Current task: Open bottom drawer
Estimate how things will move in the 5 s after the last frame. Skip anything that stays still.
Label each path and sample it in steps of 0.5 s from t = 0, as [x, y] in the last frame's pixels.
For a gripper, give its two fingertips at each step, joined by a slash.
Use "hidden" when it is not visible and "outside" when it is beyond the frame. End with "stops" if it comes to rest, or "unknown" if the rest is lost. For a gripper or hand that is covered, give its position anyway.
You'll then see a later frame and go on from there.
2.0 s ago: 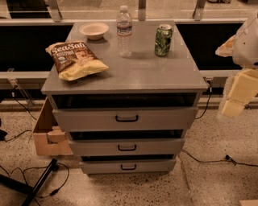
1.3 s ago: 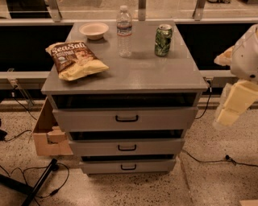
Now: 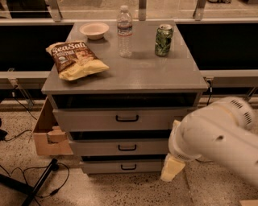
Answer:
robot gripper with yellow fingers: [175, 121]/[165, 179] [167, 134]/[158, 189] [165, 138]/[155, 191] [163, 141]/[153, 193] [156, 153]/[147, 202] [148, 160]/[144, 204] [146, 164]/[144, 204] [147, 162]/[144, 204] [149, 158]/[147, 198] [151, 156]/[149, 194] [152, 155]/[150, 192]

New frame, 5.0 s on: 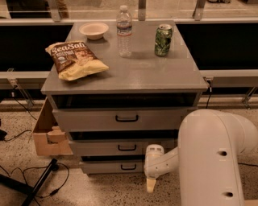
gray drawer with black handle: [128, 163] [128, 163] [128, 163] [128, 163] [128, 163] [128, 163] [128, 163] [128, 166] [128, 168] [128, 170] [128, 173]
robot gripper with yellow fingers: [152, 155]/[150, 192] [151, 154]/[149, 191] [150, 153]/[148, 189] [150, 153]/[148, 188] [150, 154]/[147, 187] [149, 155]/[147, 186] [148, 159]/[148, 182] [148, 165]/[148, 177] [149, 169]/[149, 176] [150, 172]/[150, 178] [152, 177]/[152, 183]

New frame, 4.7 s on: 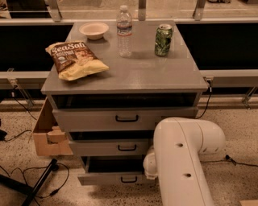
gray drawer with black handle: [128, 170] [128, 174] [128, 176] [128, 177] [128, 178] [128, 178] [128, 178] [128, 178] [128, 178] [128, 179] [128, 183]
robot gripper with yellow fingers: [150, 173]/[150, 179] [152, 179]/[152, 185] [154, 183]/[154, 189] [156, 185]/[155, 191] [157, 186]/[156, 192] [157, 187]/[156, 193] [157, 186]/[157, 194] [158, 182]/[157, 197] [159, 169]/[156, 204] [160, 176]/[157, 204] [160, 181]/[156, 204]

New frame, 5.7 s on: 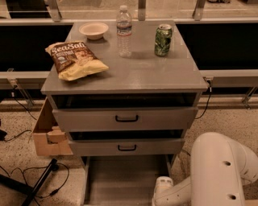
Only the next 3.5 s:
robot gripper with yellow fingers: [159, 187]/[154, 204] [158, 189]/[154, 204] [158, 189]/[154, 204] [158, 189]/[154, 204] [158, 197]/[154, 204] [157, 204]/[155, 204] [157, 202]/[156, 204] [157, 199]/[156, 204]

